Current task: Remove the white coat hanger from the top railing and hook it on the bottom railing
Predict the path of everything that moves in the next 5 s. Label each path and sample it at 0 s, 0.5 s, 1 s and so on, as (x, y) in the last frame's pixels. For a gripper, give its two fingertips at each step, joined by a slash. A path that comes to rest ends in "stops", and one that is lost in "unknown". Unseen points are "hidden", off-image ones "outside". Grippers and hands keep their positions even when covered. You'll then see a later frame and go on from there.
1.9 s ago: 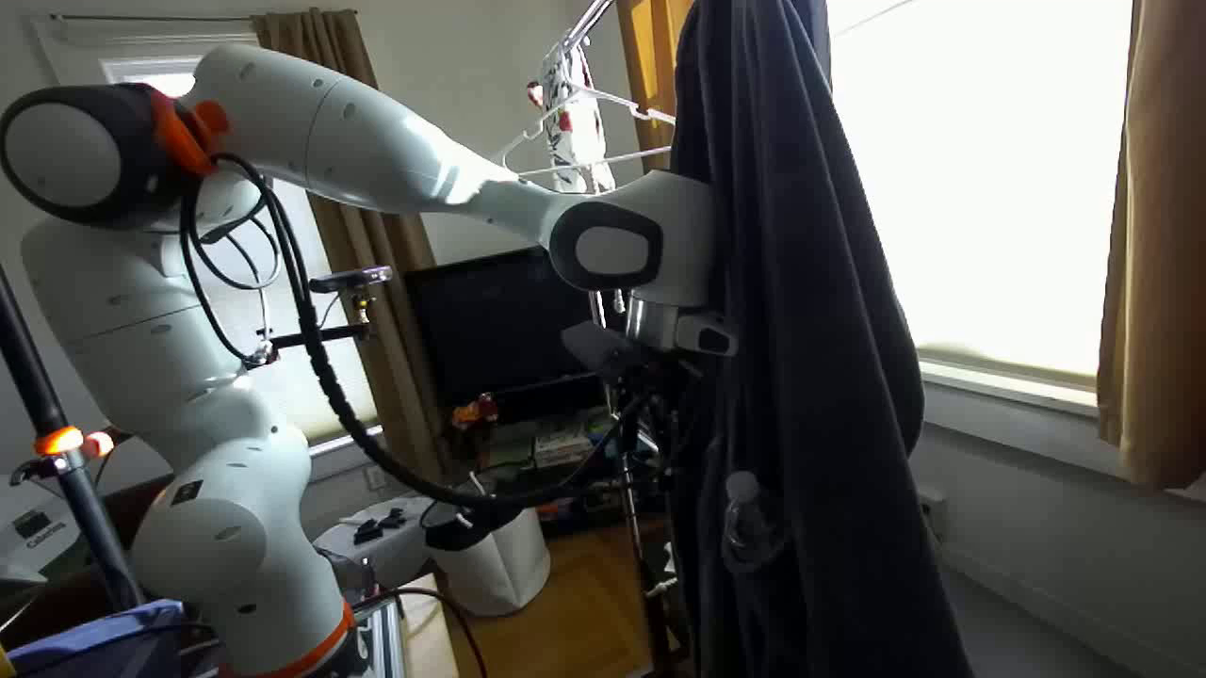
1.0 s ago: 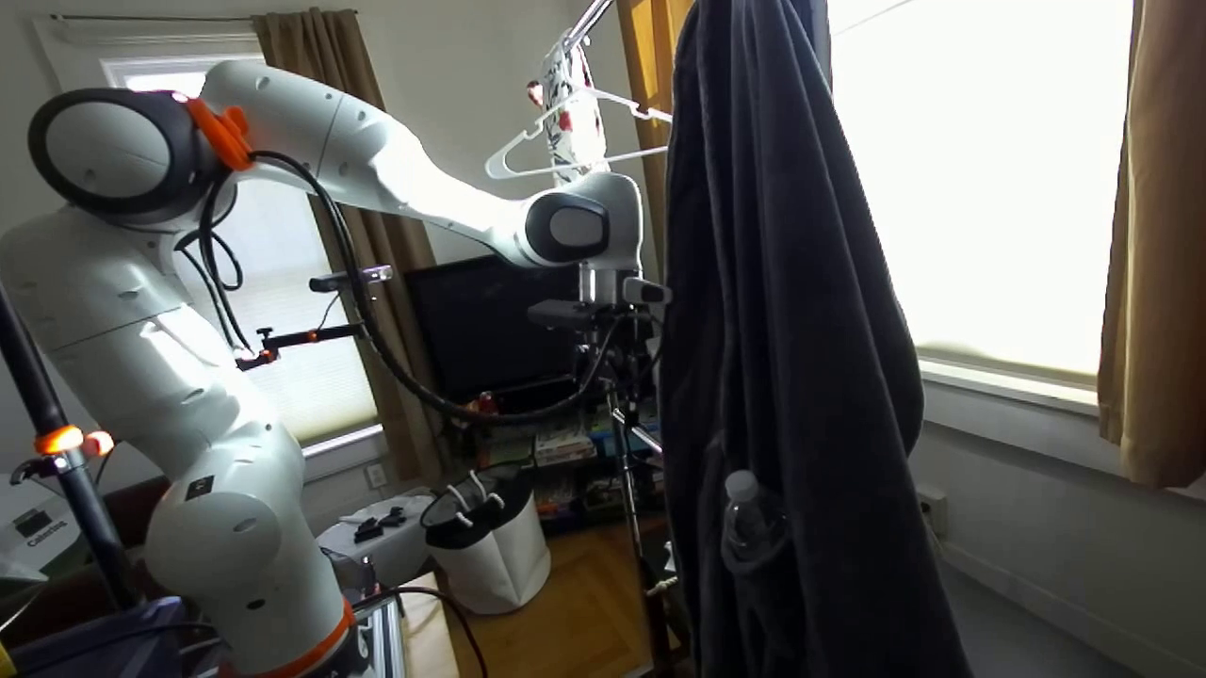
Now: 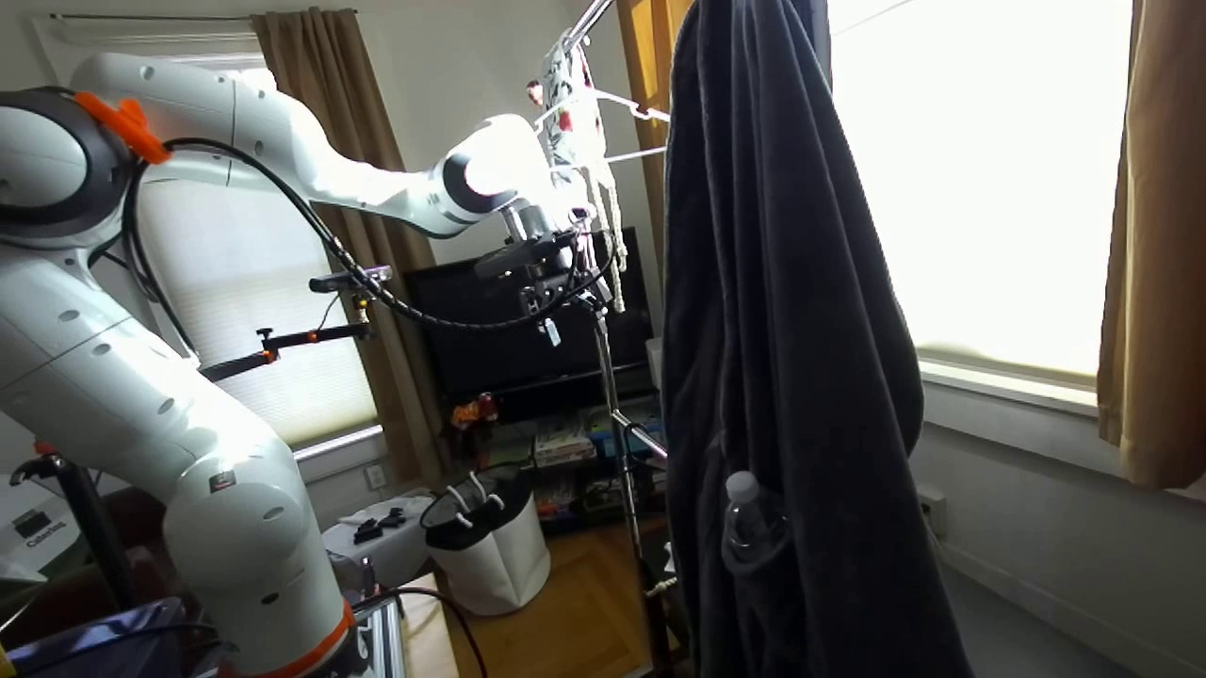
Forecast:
gripper: (603, 334)/(560, 345) (576, 272)/(531, 292) (572, 246)/(527, 268) (572, 246)/(527, 266) (572, 201)/(536, 215) (574, 132)/(544, 155) (567, 107)/(538, 125) (558, 106)/(533, 113) (563, 125)/(547, 120) (570, 112)/(562, 109) (579, 116)/(578, 116)

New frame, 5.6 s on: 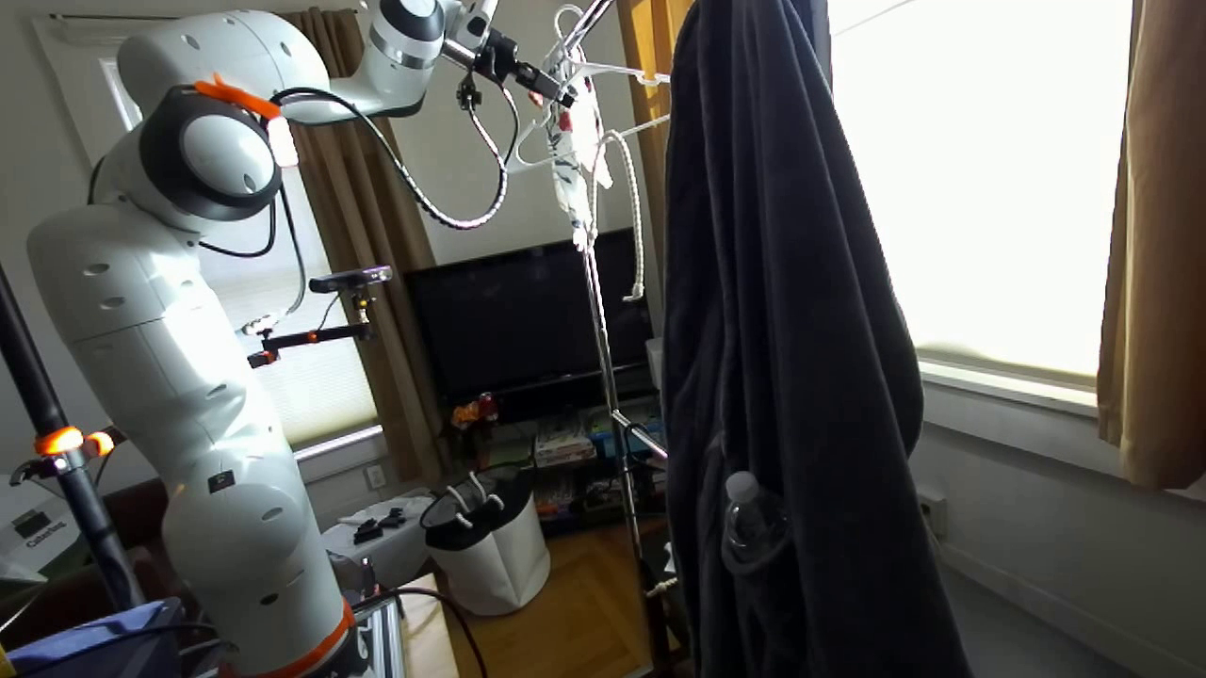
white coat hanger: (597, 96) (594, 75) (597, 73) (599, 66) (599, 60) (587, 81) (569, 132) (546, 229) (524, 284) (490, 330) (488, 339)
white rope: (618, 203) (626, 185) (639, 196) (639, 188) (633, 183) (621, 205) (580, 264) (566, 348) (626, 416) (553, 481) (567, 490)
gripper: (574, 101)/(574, 101) (577, 72)/(577, 72) (585, 79)/(585, 78) (585, 69)/(585, 68) (578, 64)/(578, 63) (566, 82)/(567, 81) (543, 138)/(543, 137) (531, 215)/(532, 214) (518, 263)/(518, 263) (489, 307)/(489, 307) (488, 316)/(488, 315)

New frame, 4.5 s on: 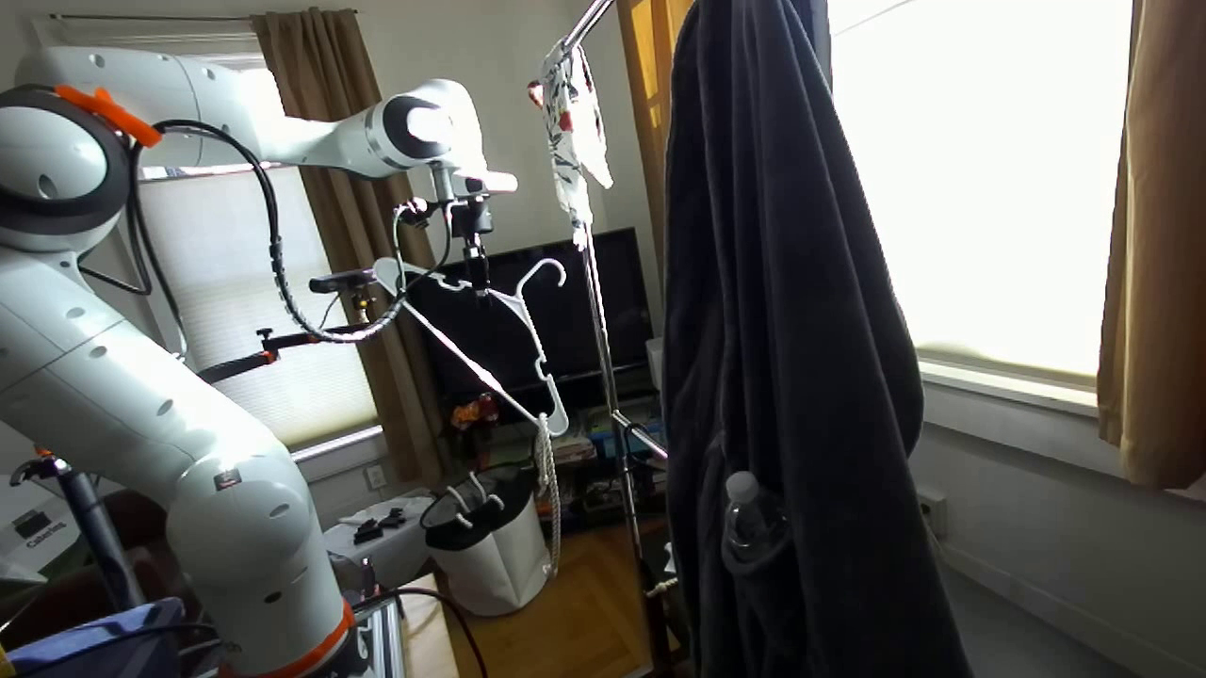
white coat hanger: (488, 333) (487, 341) (475, 373) (459, 438) (496, 462) (536, 483) (571, 502) (572, 500) (585, 481) (588, 485) (600, 487)
white rope: (548, 486) (566, 492) (546, 524) (504, 582) (550, 595) (603, 605) (647, 615) (647, 617) (666, 599) stops
gripper: (488, 310)/(488, 309) (488, 316)/(488, 315) (481, 346)/(481, 345) (464, 412)/(464, 411) (466, 446)/(466, 445) (519, 454)/(518, 453) (562, 480)/(562, 479) (568, 483)/(567, 482) (580, 463)/(580, 462) (571, 470)/(571, 469) (595, 471)/(595, 470)

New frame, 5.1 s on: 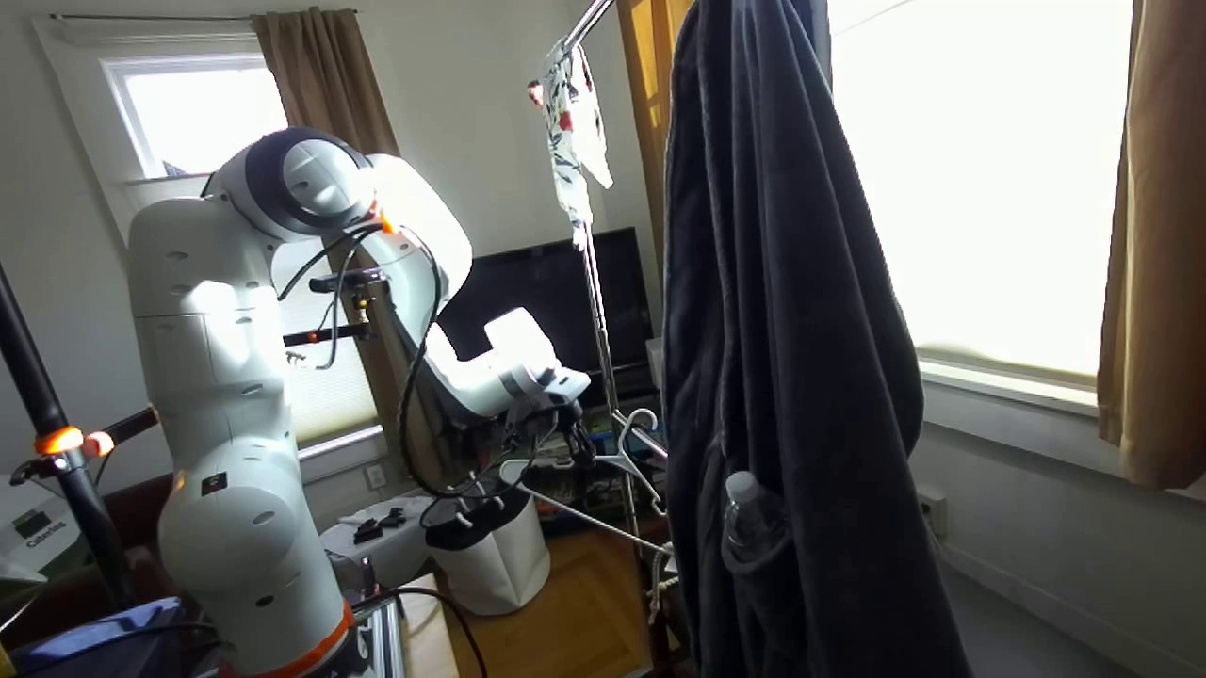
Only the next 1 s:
white coat hanger: (601, 488) (607, 492) (639, 522)

